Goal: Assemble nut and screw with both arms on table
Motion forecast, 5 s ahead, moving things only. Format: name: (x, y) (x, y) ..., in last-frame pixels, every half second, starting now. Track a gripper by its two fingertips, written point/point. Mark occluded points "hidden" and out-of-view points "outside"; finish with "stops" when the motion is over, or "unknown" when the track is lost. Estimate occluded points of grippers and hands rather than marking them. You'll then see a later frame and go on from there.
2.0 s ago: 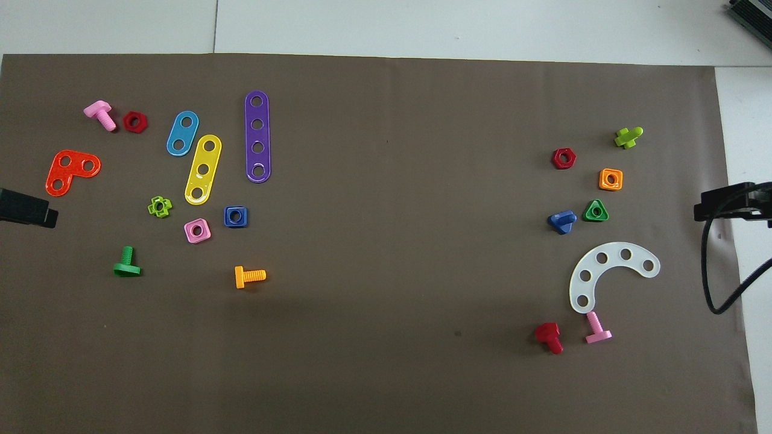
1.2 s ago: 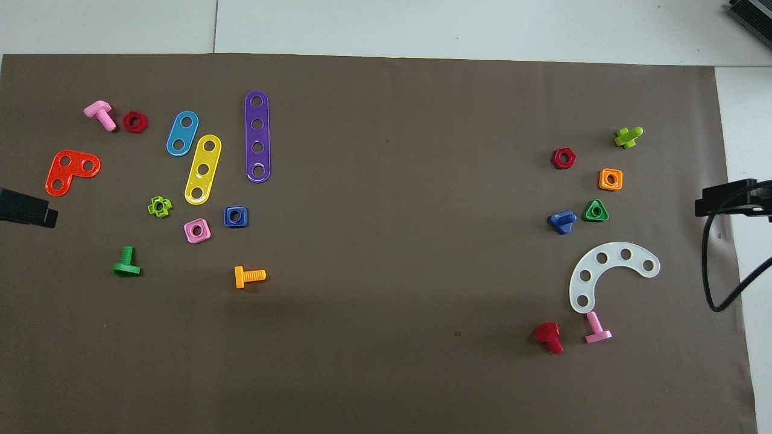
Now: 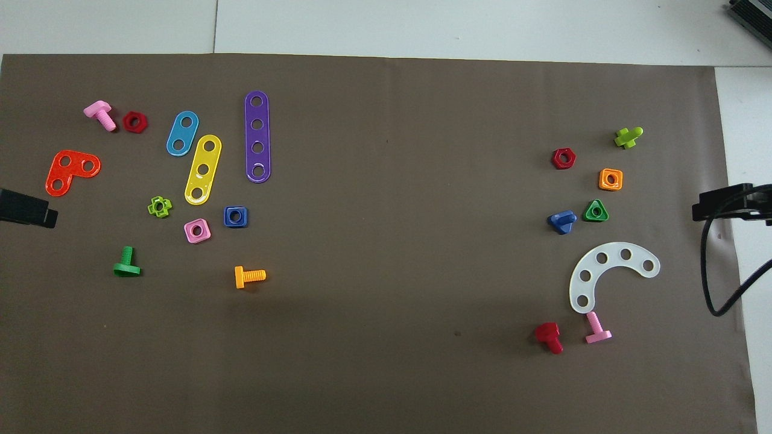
blue triangular-head screw: (562, 222) (562, 222) (562, 222) (562, 222) (562, 222) (562, 222) (562, 222) (562, 222) (563, 219) (571, 199) (521, 192)
robot's right gripper: (768, 216)/(699, 213) (709, 197)/(648, 200) (640, 204)/(591, 210) (604, 207)/(562, 215) (591, 207)/(551, 214) (584, 209)/(549, 215) (576, 212)/(554, 216) (571, 213)/(557, 216) (569, 212)/(560, 213) (580, 185)/(571, 186) (533, 179)/(523, 179)

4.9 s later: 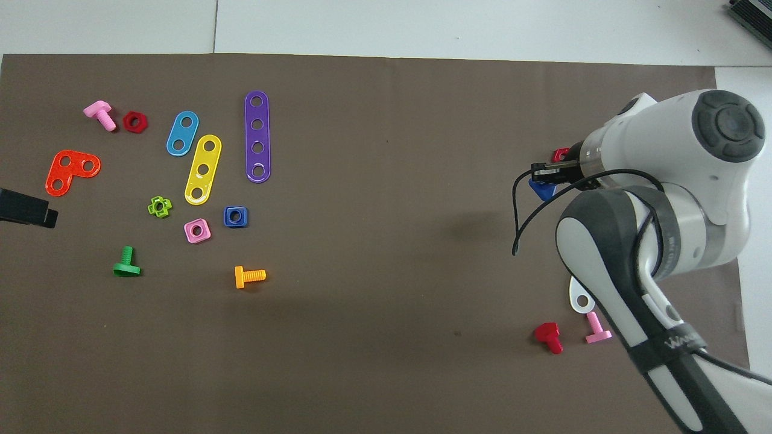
blue triangular-head screw: (543, 188) (444, 207) hidden hidden hidden hidden (392, 234) stops
robot's left gripper: (48, 217)/outside (48, 217)/outside (48, 217)/outside (48, 217)/outside (48, 217)/outside (48, 217)/outside (47, 212)/outside (76, 199)/(8, 193) (142, 200)/(85, 195) (202, 203)/(154, 201) (227, 203)/(184, 202)
robot's right gripper: (552, 177)/(542, 178) (450, 198)/(440, 197) (400, 216)/(391, 214) (397, 219)/(389, 218) (398, 225)/(389, 224) (409, 229)/(374, 224) (458, 191)/(413, 181) (573, 154)/(523, 144) (695, 176)/(633, 167) (768, 204)/(698, 196) (762, 210)/(693, 202)

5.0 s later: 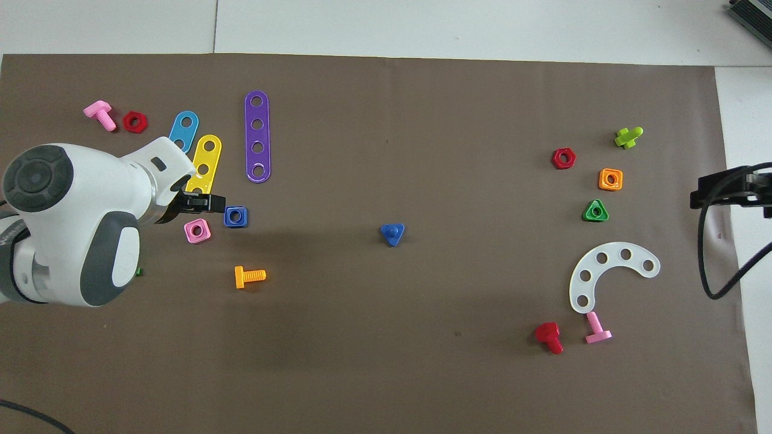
blue square nut: (236, 217) (236, 217) (236, 217) (236, 217) (235, 212) (237, 197) (274, 189) hidden hidden hidden hidden
robot's left gripper: (225, 204)/(181, 202) (244, 203)/(205, 203) (251, 206)/(215, 206) (250, 210)/(217, 210) (244, 209)/(224, 210) (250, 182)/(228, 183) (310, 182)/(288, 183) (376, 195)/(354, 195) (400, 213)/(379, 212) (402, 219)/(380, 219) (402, 222)/(381, 221)

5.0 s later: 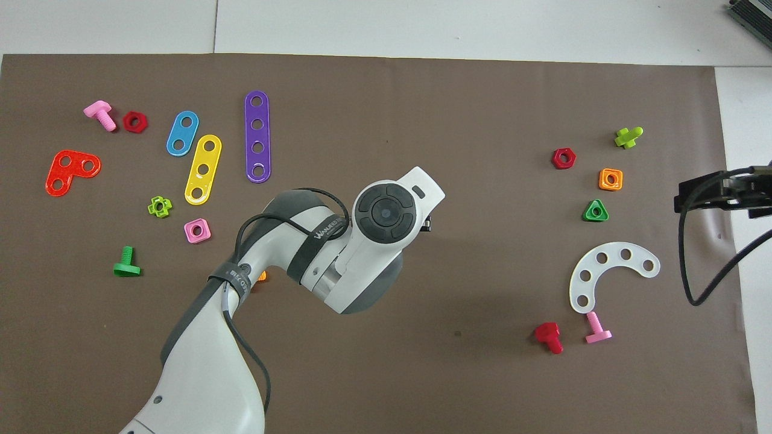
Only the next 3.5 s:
robot's left gripper: (402, 222)/(381, 221) (402, 226)/(381, 225) (402, 226)/(379, 226) (411, 222)/(367, 221) (374, 208)/(326, 208) (284, 201)/(233, 196) (170, 205)/(110, 200) (93, 192)/(24, 190)

